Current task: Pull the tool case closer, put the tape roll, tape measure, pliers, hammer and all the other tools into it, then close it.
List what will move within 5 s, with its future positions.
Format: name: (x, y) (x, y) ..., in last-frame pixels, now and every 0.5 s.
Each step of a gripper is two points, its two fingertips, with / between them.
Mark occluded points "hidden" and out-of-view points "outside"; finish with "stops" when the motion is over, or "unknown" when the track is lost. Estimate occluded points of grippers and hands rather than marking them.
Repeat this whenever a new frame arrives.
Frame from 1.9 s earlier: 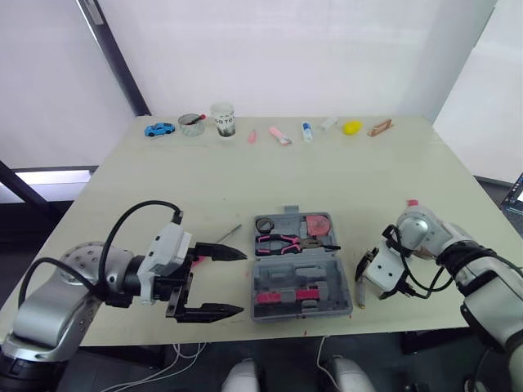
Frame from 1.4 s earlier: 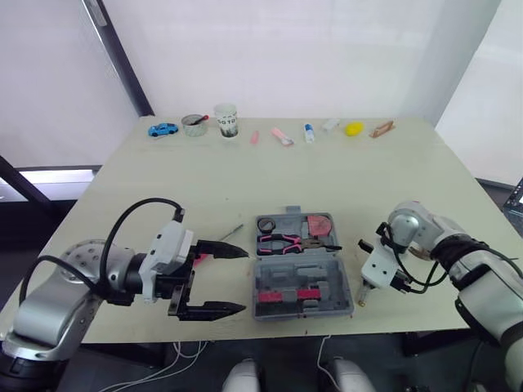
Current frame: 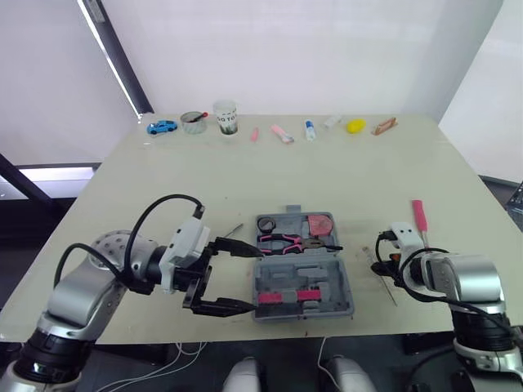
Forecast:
clear tester screwdriver: (379, 274) (385, 269) (382, 267) (379, 265) (368, 258) (324, 248) (290, 257) (288, 265) stops
left gripper: (264, 255)/(257, 307) (263, 252)/(257, 304) (262, 250)/(255, 302) (261, 248)/(253, 301) (257, 246)/(251, 297) (234, 246)/(231, 289) (199, 241)/(200, 281) (202, 243)/(203, 283) (204, 245)/(205, 286) stops
right gripper: (371, 269)/(373, 265) (366, 263)/(369, 260) (371, 266)/(376, 262) (377, 269)/(382, 265) (367, 263)/(372, 258) (325, 253)/(328, 246) (292, 261)/(293, 256) (289, 269)/(290, 263) stops

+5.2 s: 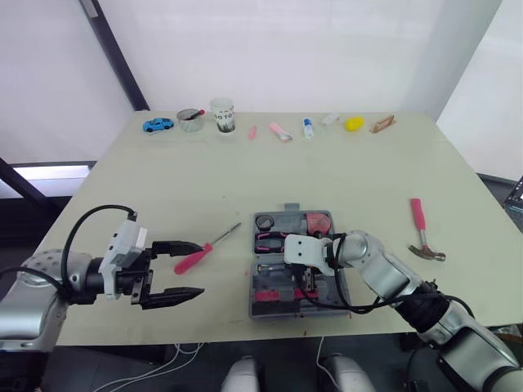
pink-handled hammer: (421, 234) (421, 234) (421, 234) (421, 234) (421, 234) (421, 234) (421, 233) (420, 233) (419, 233) (379, 242) (323, 256)
left gripper: (203, 249)/(205, 290) (201, 251)/(203, 291) (193, 245)/(202, 279) (170, 253)/(189, 274) (159, 273)/(181, 291) (178, 260)/(198, 285) (229, 235)/(240, 270) (246, 227)/(255, 266) (264, 219)/(270, 262) (247, 230)/(250, 273) (224, 246)/(223, 289)
right gripper: (288, 269)/(288, 266) (289, 270)/(290, 267) (298, 241)/(300, 237) (376, 258)/(379, 254) (415, 284)/(443, 275) (422, 274)/(449, 269) (414, 248)/(428, 245) (417, 245)/(427, 242) (420, 241)/(427, 238) (384, 249)/(388, 244) (333, 261)/(335, 253)

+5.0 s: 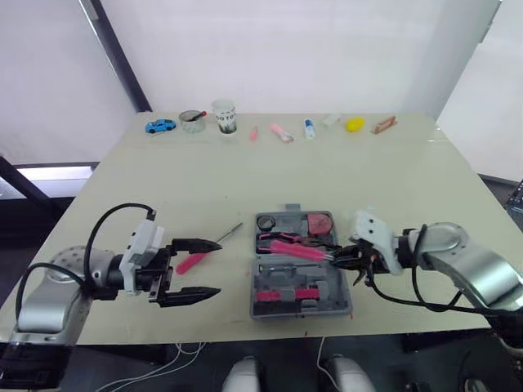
pink-handled hammer: (320, 256) (304, 272) (297, 280) stops
left gripper: (222, 247)/(221, 290) (212, 255)/(211, 297) (205, 259)/(204, 300) (205, 258)/(204, 299) (205, 257)/(205, 299) (206, 257)/(205, 299) (206, 257)/(205, 298) (195, 255)/(202, 289) (178, 251)/(197, 274) (139, 279)/(166, 293) (135, 270)/(163, 282)
right gripper: (329, 262)/(332, 254) (314, 274)/(315, 267) (307, 281)/(308, 275) (310, 280)/(310, 274) (308, 282)/(309, 274) (306, 283)/(306, 273) (293, 275)/(294, 271) (319, 265)/(320, 261) (362, 248)/(364, 245) (406, 287)/(438, 273) (408, 293)/(436, 278)

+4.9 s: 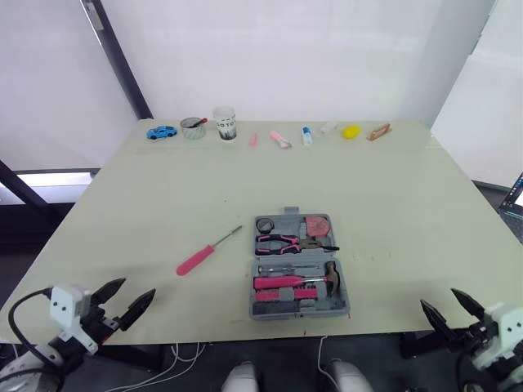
pink-handled screwdriver: (206, 250) (206, 250) (206, 250) (207, 250) (208, 251) (203, 252) (215, 258) (256, 277) (287, 294) (302, 307) (302, 307)
left gripper: (126, 278)/(156, 288) (170, 238)/(189, 257) (193, 244)/(213, 262) (209, 245)/(228, 262) (211, 244)/(224, 253) (208, 245)/(215, 250) (220, 250)/(226, 258) (260, 269)/(264, 281) (290, 285)/(294, 299) (306, 298)/(309, 313) (304, 298)/(307, 313)
right gripper: (420, 300)/(451, 288) (361, 268)/(377, 238) (344, 271)/(354, 235) (333, 273)/(340, 234) (333, 274)/(339, 234) (334, 274)/(340, 235) (340, 278)/(346, 238) (350, 286)/(354, 244) (359, 295)/(362, 250) (366, 302)/(369, 258) (367, 305)/(369, 261)

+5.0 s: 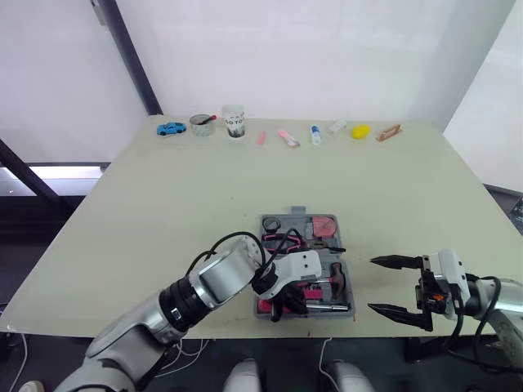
left gripper: (304, 298)/(307, 313) (308, 292)/(310, 313) (311, 292)/(313, 312) (313, 302)/(315, 311) (310, 300)/(311, 304) (265, 263)/(269, 269) (202, 244)/(215, 260) (191, 250)/(208, 267) (180, 256)/(200, 275) (227, 257)/(230, 265) (246, 262)/(246, 265)
right gripper: (367, 305)/(369, 261) (366, 306)/(369, 262) (366, 306)/(369, 262) (364, 304)/(368, 261) (363, 303)/(368, 261) (370, 283)/(384, 253) (376, 273)/(395, 250) (385, 277)/(408, 255) (395, 281)/(420, 261) (361, 256)/(365, 249) (343, 256)/(344, 254)

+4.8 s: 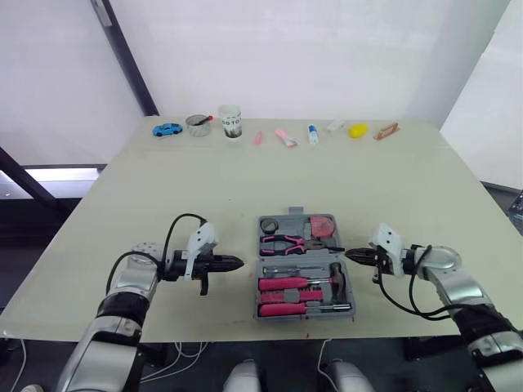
clear tester screwdriver: (287, 268) (287, 268) (287, 270) (288, 275) (288, 279) stops
pink-handled hammer: (298, 281) (298, 281) (299, 283) (299, 289) (299, 294) stops
pink-handled screwdriver: (303, 308) (303, 308) (300, 310) (297, 316) (297, 322) stops
grey tool case: (298, 266) (298, 266) (299, 268) (299, 273) (299, 277) (298, 278) (298, 278) (298, 278) (296, 277) (296, 277) (297, 286)
pink and black pliers: (290, 244) (290, 244) (290, 245) (291, 250) (291, 253) (291, 254) (291, 254) (291, 254) (288, 253) (286, 254) (286, 261)
pink tape measure: (318, 225) (318, 225) (319, 227) (321, 232) (322, 235) (321, 236) (321, 236) (321, 236) (320, 231) (320, 233) (327, 254)
black tape roll: (265, 224) (265, 224) (265, 226) (267, 229) (268, 232) (267, 233) (267, 233) (267, 233) (263, 230) (259, 232) (257, 252)
left gripper: (244, 261)/(244, 265) (251, 262)/(251, 265) (257, 261)/(257, 264) (260, 263)/(259, 267) (259, 267)/(259, 271) (255, 266)/(255, 270) (259, 273)/(260, 276) (284, 300)/(285, 304) (287, 299)/(288, 303) (277, 303)/(277, 307) (229, 314)/(229, 318)
right gripper: (345, 255)/(346, 252) (340, 259)/(341, 256) (336, 260)/(336, 257) (335, 265)/(335, 262) (335, 269)/(335, 266) (340, 268)/(341, 264) (342, 256)/(347, 250) (326, 237)/(340, 225) (316, 238)/(324, 231) (314, 242)/(315, 234) (326, 254)/(321, 234)

